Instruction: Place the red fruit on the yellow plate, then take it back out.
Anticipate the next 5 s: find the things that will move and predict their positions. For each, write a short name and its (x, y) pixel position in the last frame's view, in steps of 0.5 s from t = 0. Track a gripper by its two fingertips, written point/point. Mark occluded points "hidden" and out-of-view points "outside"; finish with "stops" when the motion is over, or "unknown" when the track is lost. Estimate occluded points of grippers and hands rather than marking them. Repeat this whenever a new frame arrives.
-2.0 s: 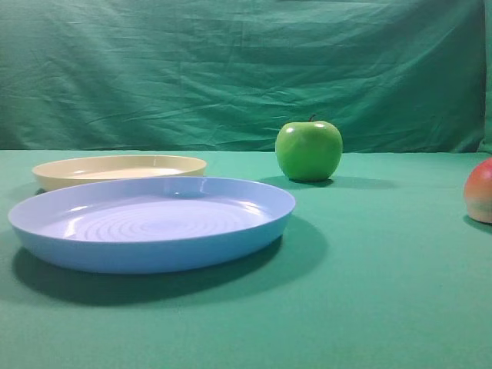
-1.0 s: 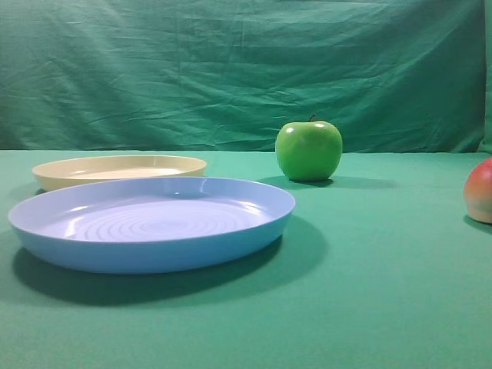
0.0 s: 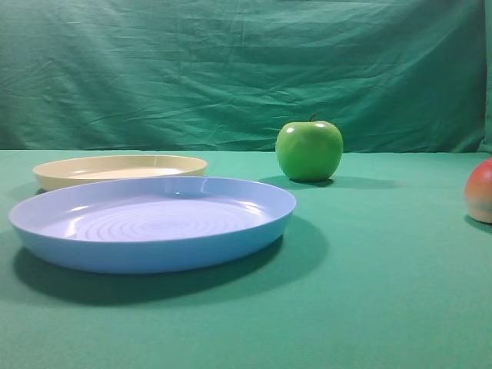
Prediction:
red fruit: (489, 191) (489, 191) (489, 191) (489, 191) (489, 191) (489, 191) hidden (474, 94) (349, 21) (202, 37) (155, 120)
black robot gripper: outside outside outside outside outside (475, 183)/(490, 177) (480, 211)/(490, 197) (453, 149)/(490, 136) outside (144, 58)/(194, 37) (128, 130)/(175, 112)

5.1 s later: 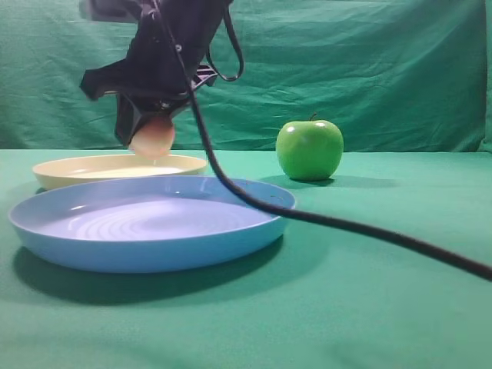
red fruit: (151, 135) (141, 157) stops
black robot gripper: (125, 144)/(171, 128) (109, 146)/(166, 133) (143, 72)/(173, 70) outside outside outside outside outside outside outside outside

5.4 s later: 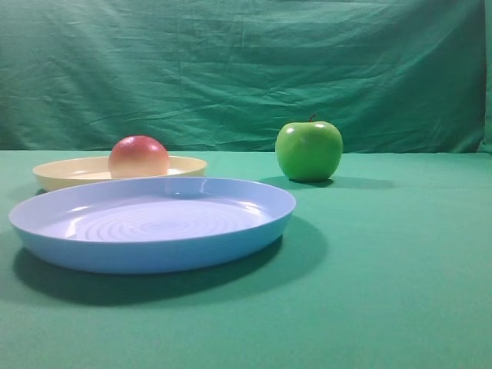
red fruit: (138, 159) (138, 159) (138, 159) (138, 159) (138, 159) (138, 159) (138, 159) (138, 159) (138, 159) (141, 159) (171, 123)
black robot gripper: outside outside outside outside outside (261, 12)/(269, 18) (217, 26)/(225, 32) (171, 62)/(181, 64) (125, 117)/(164, 114) (112, 156)/(170, 144) (122, 171)/(167, 155)

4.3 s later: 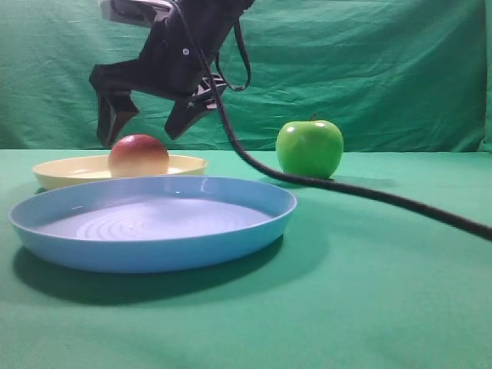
red fruit: (138, 159) (149, 155) (210, 68) (254, 5) (487, 14) (485, 97) (474, 169) (479, 194) stops
black robot gripper: (106, 147)/(171, 138) (122, 171)/(167, 155) outside outside outside (480, 142)/(490, 138) (448, 188)/(490, 180) (431, 182)/(490, 170) outside outside outside

